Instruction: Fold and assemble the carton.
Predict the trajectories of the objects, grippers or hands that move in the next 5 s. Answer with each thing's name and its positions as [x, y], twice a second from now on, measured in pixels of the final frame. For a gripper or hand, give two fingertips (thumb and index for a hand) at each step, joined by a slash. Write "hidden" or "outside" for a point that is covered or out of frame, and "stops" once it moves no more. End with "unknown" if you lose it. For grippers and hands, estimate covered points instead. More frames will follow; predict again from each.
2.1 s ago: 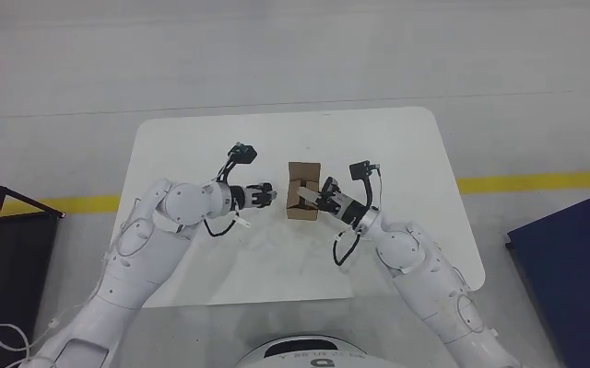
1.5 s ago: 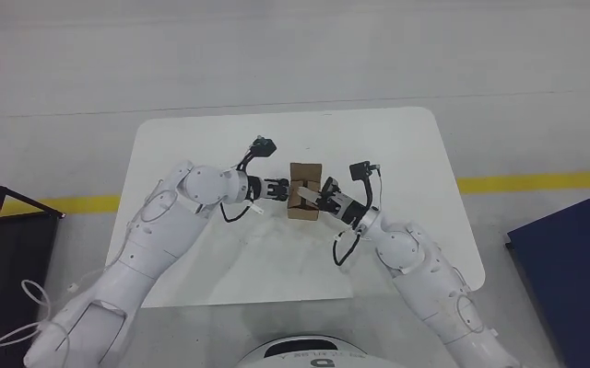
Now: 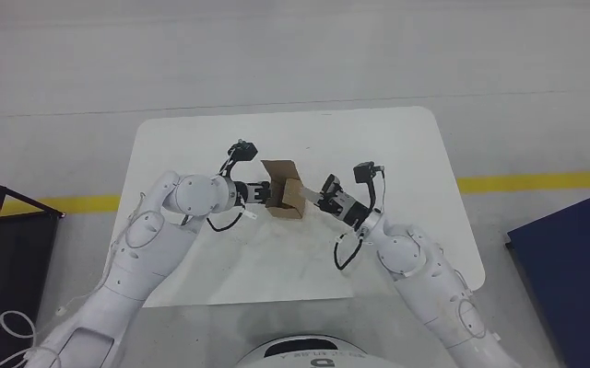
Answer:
hand on the left: [268, 190]/[276, 194] [264, 188]/[273, 192] [257, 181]/[266, 184] [252, 157]/[257, 161] [272, 157]/[279, 161] [276, 172]/[285, 177] [269, 175]/[286, 182] [268, 185]/[282, 191] [271, 186]/[284, 195] [270, 186]/[292, 196] [275, 181]/[295, 193]
hand on the right: [326, 184]/[301, 190] [324, 186]/[298, 193] [319, 193]/[294, 201] [303, 218]/[285, 221] [305, 208]/[295, 212] [312, 202]/[297, 202] [314, 201]/[304, 205] [325, 199]/[312, 199] [335, 196]/[318, 192] [328, 198]/[310, 195] [330, 196]/[311, 192]
robot's left gripper: [272, 193]/[281, 193] [265, 190]/[277, 191] [260, 184]/[270, 184] [255, 154]/[264, 154] [278, 161]/[285, 162] [279, 178]/[288, 179] [267, 177]/[283, 182] [272, 190]/[285, 193] [274, 189]/[288, 194] [269, 187]/[293, 197] [278, 181]/[293, 194]
robot's right gripper: [300, 192]/[322, 179] [298, 194]/[320, 181] [291, 203]/[317, 184] [282, 224]/[321, 196] [290, 206]/[333, 188] [293, 202]/[337, 187] [298, 200]/[342, 187] [302, 198]/[346, 186] [314, 196]/[359, 187] [308, 196]/[352, 186] [309, 193]/[350, 184]

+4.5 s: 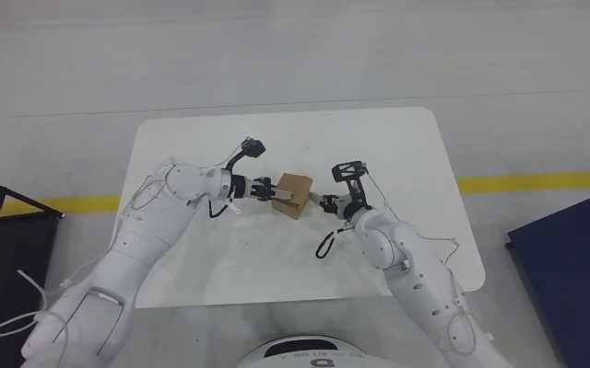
hand on the right: [328, 198]/[310, 195] [330, 196]/[311, 192] [329, 194]/[309, 192] [326, 190]/[305, 194] [323, 187]/[301, 195] [312, 187]/[296, 192] [311, 186]/[296, 189] [316, 186]/[299, 190] [322, 194]/[307, 200] stops
robot's left gripper: [269, 187]/[293, 197] [278, 181]/[293, 194] [277, 184]/[294, 195] [278, 184]/[296, 195] [281, 182]/[292, 193] [280, 183]/[290, 193] [279, 186]/[289, 195] [280, 181]/[290, 192] [269, 174]/[286, 184] [278, 181]/[297, 192] [281, 183]/[299, 194]
robot's right gripper: [308, 196]/[352, 186] [309, 193]/[350, 184] [310, 191]/[351, 183] [303, 195]/[344, 185] [299, 198]/[326, 185] [294, 192]/[306, 187] [290, 189]/[301, 185] [296, 190]/[312, 184] [305, 196]/[322, 191] [310, 195]/[325, 191] [301, 197]/[317, 192]

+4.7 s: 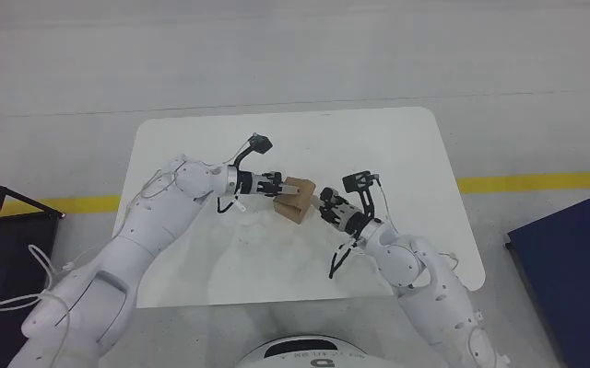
robot's right gripper: [306, 198]/[322, 193] [300, 197]/[315, 192] [302, 196]/[315, 191] [301, 195]/[311, 191] [298, 195]/[308, 191] [298, 193]/[307, 190] [311, 192]/[323, 189] [311, 191]/[323, 188] [311, 192]/[322, 189] [310, 192]/[322, 189] [305, 195]/[318, 191]

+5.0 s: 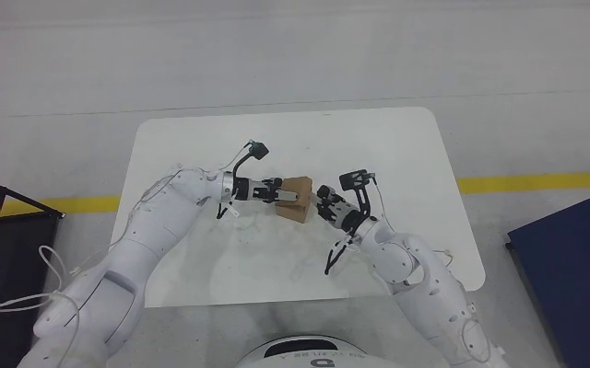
small brown cardboard carton: [294, 199] [292, 201] [292, 202] [292, 202] [293, 202] [294, 201] [293, 201] [292, 201] [291, 202] [288, 201] [278, 201]
hand on the left: [279, 185]/[297, 197] [279, 186]/[298, 198] [280, 186]/[300, 199] [281, 187]/[301, 200] [281, 188]/[301, 200] [280, 188]/[301, 200] [279, 188]/[301, 200] [279, 185]/[301, 198] [256, 167]/[273, 179] [250, 164]/[264, 176] [250, 172]/[265, 183]
robot's left gripper: [282, 188]/[296, 198] [282, 189]/[296, 200] [283, 189]/[298, 200] [284, 191]/[301, 202] [282, 191]/[300, 202] [282, 190]/[301, 201] [281, 190]/[300, 201] [281, 190]/[300, 201] [263, 164]/[273, 179] [254, 163]/[260, 180] [255, 164]/[262, 181]
robot's right gripper: [305, 195]/[318, 191] [300, 198]/[317, 193] [299, 201]/[316, 196] [299, 201]/[316, 196] [306, 203]/[324, 199] [309, 190]/[328, 186] [305, 184]/[324, 180] [302, 187]/[321, 183] [310, 186]/[311, 186] [305, 196]/[305, 196] [293, 203]/[294, 203]

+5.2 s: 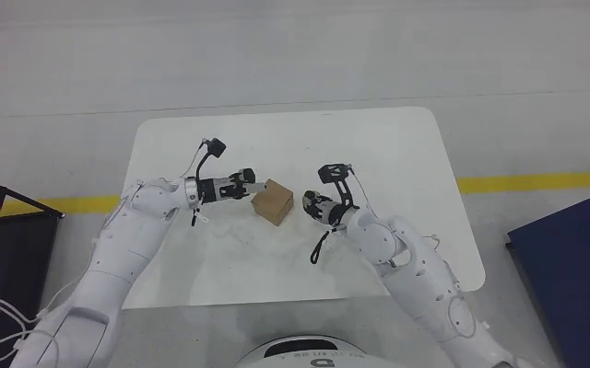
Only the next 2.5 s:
small brown cardboard carton: [273, 201] [275, 203] [286, 204] [286, 204] [281, 207] [280, 204]
hand on the left: [251, 177]/[266, 187] [251, 209]/[260, 219] [263, 204]/[272, 216] [267, 190]/[284, 199] [270, 177]/[289, 185] [260, 167]/[277, 174]
hand on the right: [310, 195]/[304, 201] [322, 189]/[316, 195] [321, 189]/[315, 195] [313, 202]/[308, 209] [297, 215]/[291, 222] [311, 207]/[305, 213]
robot's left gripper: [255, 177]/[264, 190] [255, 210]/[257, 220] [267, 207]/[269, 218] [270, 192]/[283, 199] [273, 179]/[289, 186] [269, 173]/[284, 178]
robot's right gripper: [301, 198]/[302, 198] [314, 191]/[314, 191] [313, 191]/[313, 191] [305, 206]/[305, 206] [289, 220]/[289, 220] [291, 214]/[291, 214]

